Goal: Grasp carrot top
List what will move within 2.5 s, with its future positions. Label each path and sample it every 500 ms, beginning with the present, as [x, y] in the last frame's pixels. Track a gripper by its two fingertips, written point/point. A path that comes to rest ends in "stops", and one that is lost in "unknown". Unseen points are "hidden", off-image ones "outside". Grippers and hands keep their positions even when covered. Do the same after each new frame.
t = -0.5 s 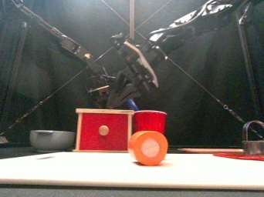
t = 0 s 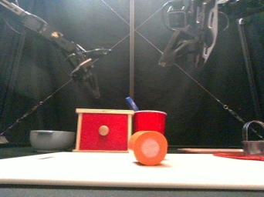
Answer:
left gripper: [98, 98]/[93, 95] [91, 63]/[86, 65] [94, 61]/[89, 64] [91, 65]/[87, 67] [89, 69]/[84, 71] [86, 73]/[82, 74]
right gripper: [161, 64]/[164, 65] [173, 51]/[177, 53] [178, 66]/[181, 67] [167, 86]/[179, 93] [156, 105]/[177, 118] [144, 125]/[175, 143]

